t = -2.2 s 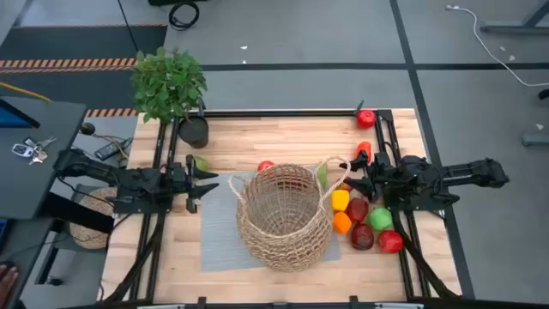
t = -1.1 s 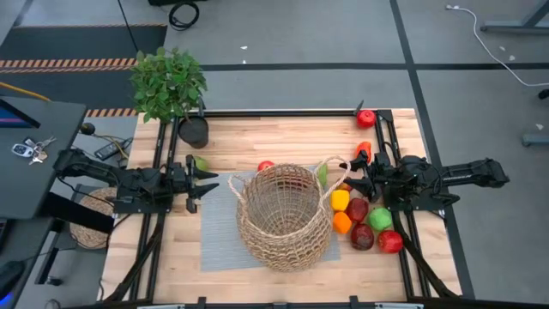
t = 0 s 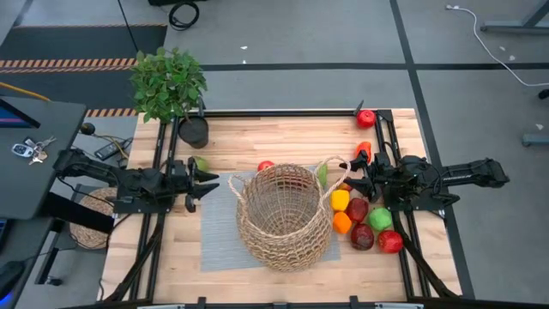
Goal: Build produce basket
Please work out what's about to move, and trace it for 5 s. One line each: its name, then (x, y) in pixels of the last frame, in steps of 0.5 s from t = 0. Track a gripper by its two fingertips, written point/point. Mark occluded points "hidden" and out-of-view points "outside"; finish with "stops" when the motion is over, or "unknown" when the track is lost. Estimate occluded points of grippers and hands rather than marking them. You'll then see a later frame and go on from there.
robot's left gripper: (219, 177)/(219, 184) (209, 174)/(211, 179) (201, 172)/(208, 183) (202, 159)/(212, 173) (192, 157)/(206, 165) (193, 160)/(207, 168) (199, 162)/(211, 172) (185, 176)/(199, 184) (186, 176)/(200, 183) (194, 170)/(207, 178) (197, 170)/(205, 176)

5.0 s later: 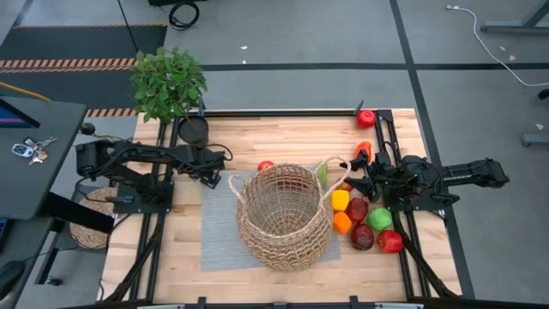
green pear: hidden hidden (226, 156) (244, 139) (260, 130) (289, 137) (309, 155) (307, 178) (299, 194) (297, 208) hidden
robot's left gripper: (197, 170)/(205, 176) (199, 171)/(207, 176) (217, 165)/(225, 171) (237, 145)/(244, 153) (257, 135)/(263, 145) (284, 136)/(289, 147) (304, 149)/(307, 163) (302, 169)/(297, 181) (295, 183)/(286, 192) (297, 204)/(287, 211) (293, 218)/(282, 225)

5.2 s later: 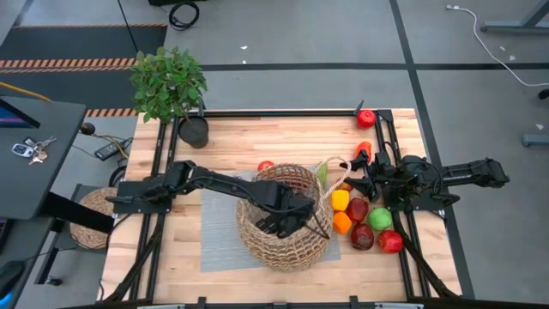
robot's left gripper: (294, 217)/(281, 227) (295, 203)/(282, 218) (290, 166)/(283, 182) (267, 132)/(268, 144) (257, 152)/(256, 160) (261, 155)/(261, 164) (270, 162)/(269, 175) (270, 160)/(270, 175) stops

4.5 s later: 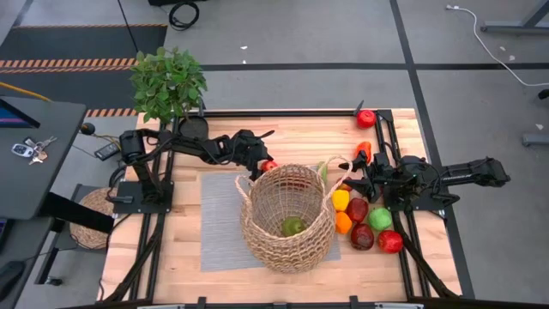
red tomato: (269, 169) (269, 169) (268, 166) (268, 162) (268, 155) (268, 148) (275, 150) (285, 152) (297, 155) (307, 165) (304, 184)
robot's left gripper: (274, 163)/(274, 177) (272, 164)/(272, 178) (271, 163)/(271, 176) (272, 155)/(272, 169) (271, 145)/(272, 159) (268, 137)/(269, 153) (275, 138)/(274, 156) (280, 140)/(279, 160) (298, 145)/(298, 165) (312, 157)/(309, 177) (310, 181)/(303, 198)

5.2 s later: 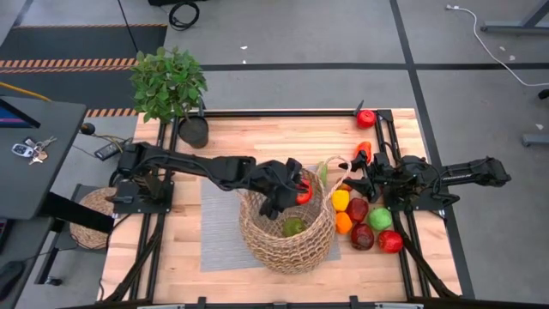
red tomato: (300, 191) (292, 204) hidden hidden (286, 209) stops
robot's left gripper: (307, 187)/(299, 203) (300, 201)/(292, 215) (292, 213)/(282, 226) (296, 205)/(285, 223) (300, 182)/(293, 201) (293, 154)/(290, 171) (264, 136)/(264, 148) (244, 140)/(246, 151) (236, 147)/(237, 158) (228, 149)/(230, 159) (210, 147)/(212, 156)

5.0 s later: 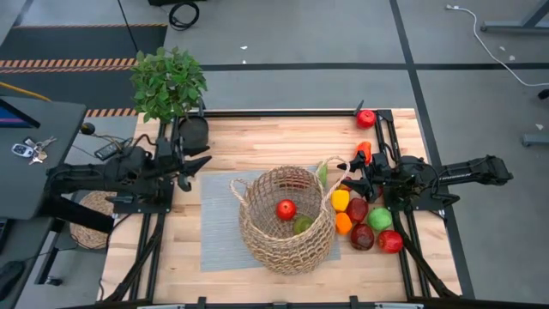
green pear: (303, 226) (303, 226) (303, 226) (303, 226) (303, 226) (303, 226) (306, 224) (313, 221) (321, 219) stops
robot's left gripper: (210, 147)/(212, 156) (208, 149)/(209, 158) (200, 147)/(202, 156) (197, 146)/(199, 155) (204, 153)/(206, 161) (213, 165)/(214, 172) stops
robot's right gripper: (341, 180)/(337, 166) (341, 180)/(337, 166) (341, 180)/(337, 166) (341, 180)/(337, 166) (341, 180)/(337, 166) (341, 180)/(337, 166) (342, 179)/(337, 165) (361, 169)/(351, 153) (345, 164)/(344, 150) (318, 167)/(321, 149) (308, 137)/(315, 120)

